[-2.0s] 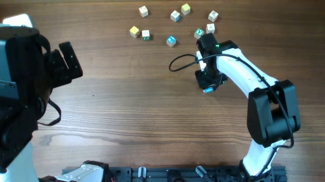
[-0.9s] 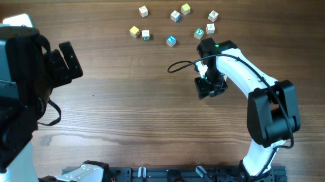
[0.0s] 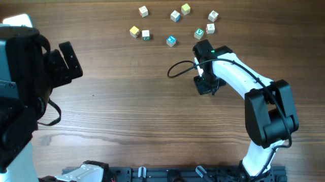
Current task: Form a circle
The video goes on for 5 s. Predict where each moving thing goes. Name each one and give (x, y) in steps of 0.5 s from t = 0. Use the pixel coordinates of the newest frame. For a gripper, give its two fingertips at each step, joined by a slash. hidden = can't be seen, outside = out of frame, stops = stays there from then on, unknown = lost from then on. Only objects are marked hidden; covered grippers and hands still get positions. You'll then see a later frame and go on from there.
robot's right gripper: (207, 91)/(207, 91) (195, 91)/(195, 91) (201, 87)/(201, 87) (203, 86)/(203, 85) (202, 83)/(203, 83) (202, 81)/(202, 80) (200, 87)/(200, 87) (204, 82)/(204, 82) (201, 87)/(201, 87) (206, 89)/(206, 89) (213, 91)/(213, 91)

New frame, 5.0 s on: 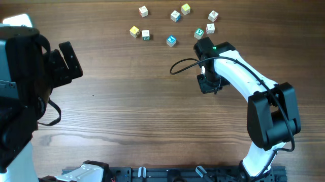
robot's right gripper: (213, 91)/(213, 91) (217, 89)/(217, 89) (214, 92)/(214, 92) (213, 91)/(214, 91) (212, 90)/(212, 90) (212, 90)/(212, 90) (212, 90)/(212, 90) (212, 89)/(212, 89) (212, 90)/(212, 90) (200, 77)/(201, 77) (197, 77)/(197, 77)

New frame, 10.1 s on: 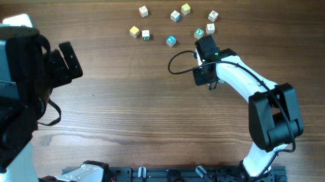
robot's right gripper: (203, 79)/(203, 79) (204, 78)/(204, 78) (203, 84)/(204, 84) (207, 84)/(207, 84) (208, 85)/(208, 85) (209, 85)/(209, 85) (209, 85)/(209, 85) (209, 85)/(209, 85) (210, 85)/(210, 85) (207, 85)/(207, 85) (236, 70)/(236, 70)

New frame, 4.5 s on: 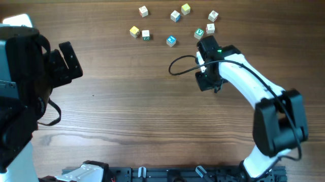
robot's right gripper: (207, 85)/(207, 85) (236, 70)/(236, 70) (240, 77)/(240, 78) (234, 81)/(235, 81) (232, 82)/(232, 83) (231, 82)/(231, 83) (231, 81)/(231, 81) (229, 82)/(229, 82) (226, 82)/(226, 82) stops

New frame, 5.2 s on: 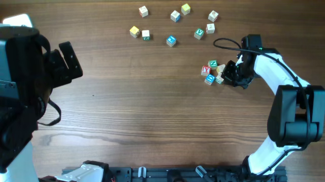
robot's right gripper: (225, 82)/(225, 82) (224, 82)/(224, 82) (224, 82)/(224, 82) (225, 85)/(225, 85) (235, 78)/(235, 78) (266, 77)/(266, 77) (273, 88)/(307, 101) (274, 83)/(307, 96) (261, 80)/(291, 84) (252, 86)/(277, 89) (246, 88)/(270, 91)

